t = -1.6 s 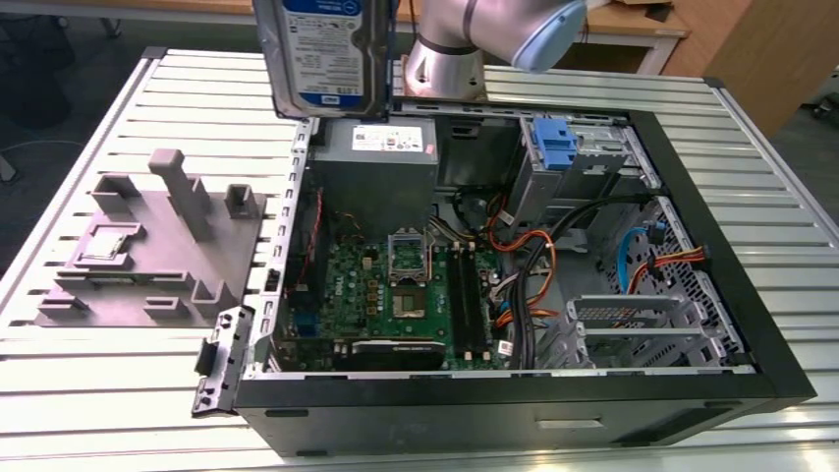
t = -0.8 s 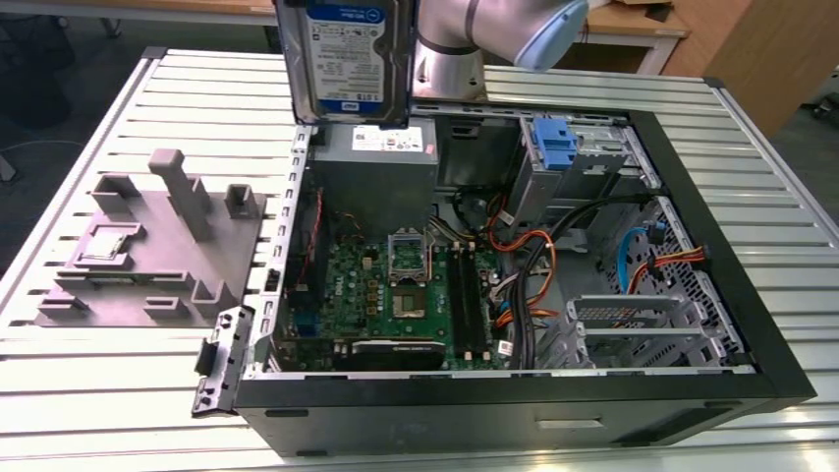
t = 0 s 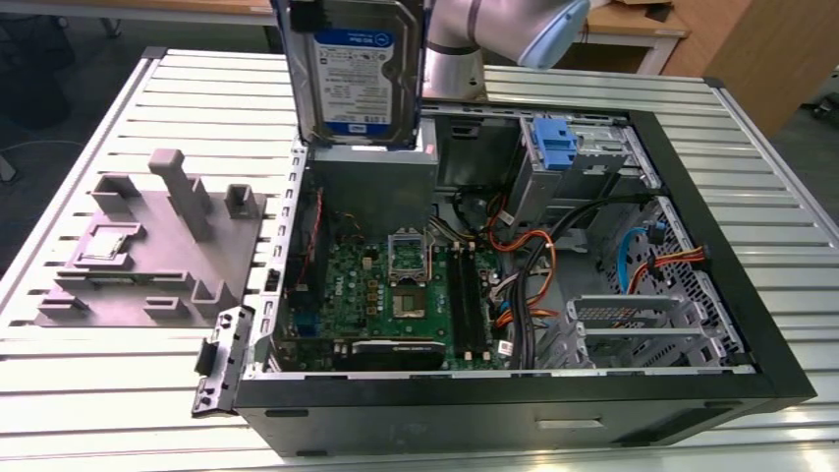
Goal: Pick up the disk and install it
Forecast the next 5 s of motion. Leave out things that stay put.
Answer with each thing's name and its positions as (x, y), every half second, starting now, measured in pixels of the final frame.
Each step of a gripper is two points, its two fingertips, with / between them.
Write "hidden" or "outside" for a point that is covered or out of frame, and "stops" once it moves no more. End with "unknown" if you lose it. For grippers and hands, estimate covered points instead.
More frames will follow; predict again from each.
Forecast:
hard drive in blue caddy: (354, 72) (382, 74) (410, 76) (435, 78) (448, 81) (454, 85) stops
gripper: (317, 12)/(312, 31) (343, 18)/(340, 36) (373, 20)/(371, 39) (399, 22)/(399, 41) (414, 26)/(414, 44) (417, 30)/(418, 49) stops

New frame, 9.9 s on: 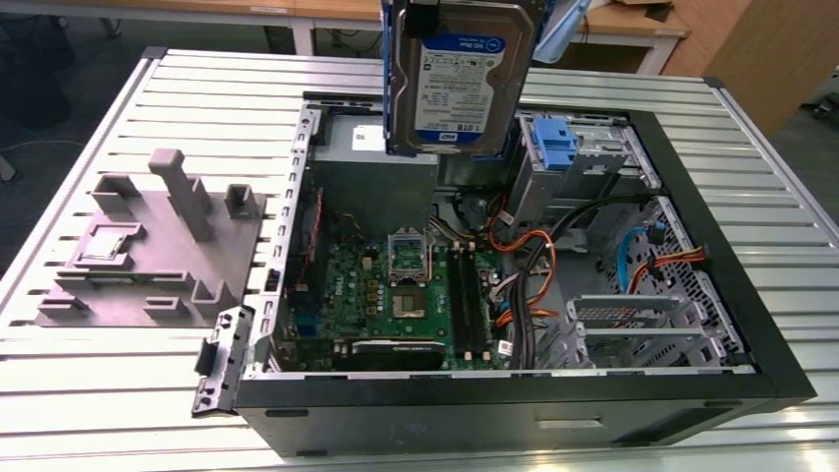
hard drive in blue caddy: (458, 75) (459, 78) (460, 81) (461, 85) (461, 88) (461, 89) (462, 91) (464, 95) (464, 97) stops
gripper: (420, 15)/(421, 35) (420, 15)/(421, 35) (421, 21)/(421, 41) (421, 26)/(422, 47) (422, 29)/(422, 50) (422, 29)/(422, 50) (422, 30)/(422, 51) (423, 34)/(424, 55) (424, 39)/(425, 61) stops

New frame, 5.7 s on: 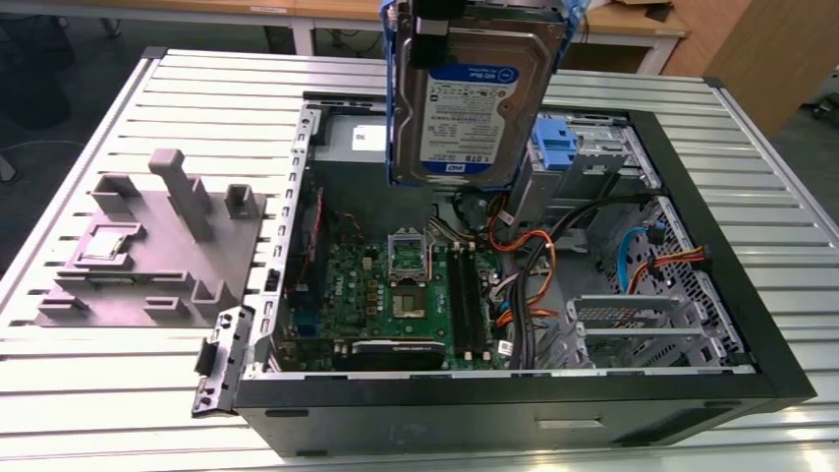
hard drive in blue caddy: (467, 102) (477, 104) (488, 106) (501, 109) (505, 120) (509, 130) (513, 141) (518, 152) (522, 157) (527, 158) (533, 159)
gripper: (426, 42)/(427, 65) (434, 43)/(435, 66) (452, 46)/(454, 68) (461, 49)/(464, 71) (464, 56)/(467, 79) (467, 68)/(470, 93) (470, 82)/(473, 108) (474, 95)/(478, 122) (476, 98)/(480, 126) (478, 99)/(483, 127) (488, 102)/(495, 130)

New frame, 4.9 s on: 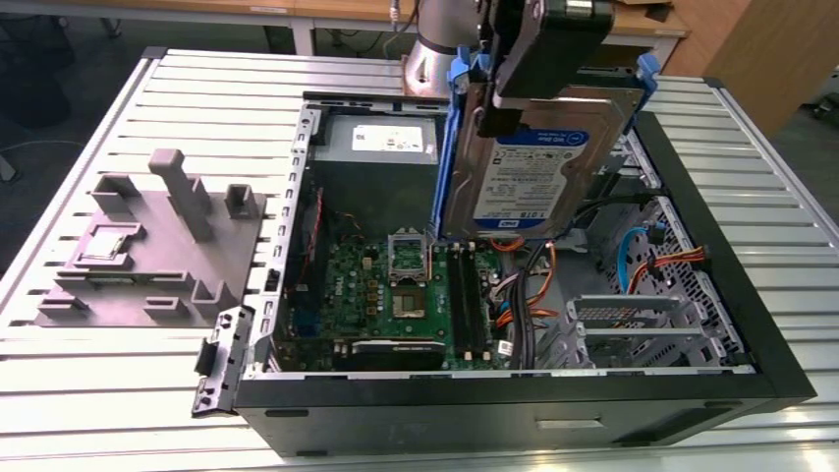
hard drive in blue caddy: (531, 159) (539, 161) (547, 163) (554, 166) (559, 168) (567, 170) (578, 173) (588, 180) (596, 187) (605, 191) (616, 193)
gripper: (486, 101)/(492, 129) (495, 104)/(501, 132) (504, 107)/(511, 135) (511, 108)/(518, 136) (517, 111)/(524, 139) (525, 115)/(533, 143) (537, 118)/(545, 146) (547, 126)/(556, 154) (555, 133)/(565, 162) (565, 137)/(575, 167) (575, 139)/(586, 169)

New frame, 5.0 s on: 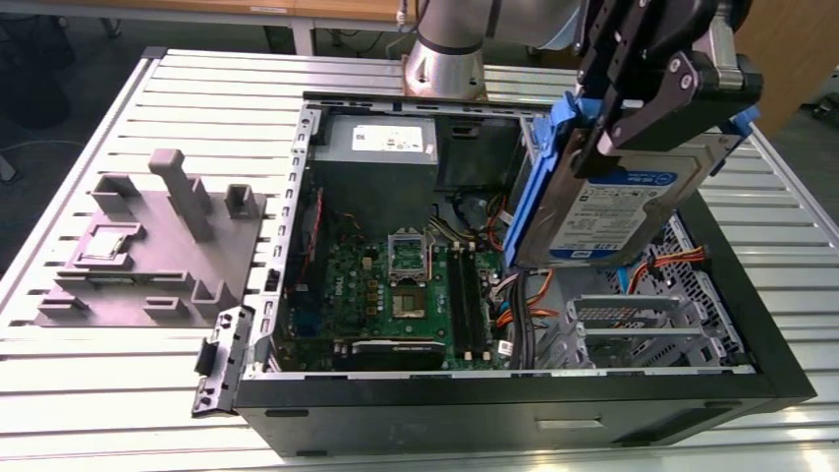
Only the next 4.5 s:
hard drive in blue caddy: (616, 193) (620, 196) (626, 202) (633, 207) (646, 209) (658, 210) (667, 214) (673, 220) (677, 224) (680, 226)
gripper: (575, 139)/(586, 169) (582, 142)/(593, 172) (586, 149)/(597, 178) (593, 155)/(604, 186) (608, 157)/(620, 187) (622, 158)/(635, 188) (629, 162)/(643, 193) (637, 170)/(651, 202) (643, 174)/(657, 206) (649, 177)/(663, 208)

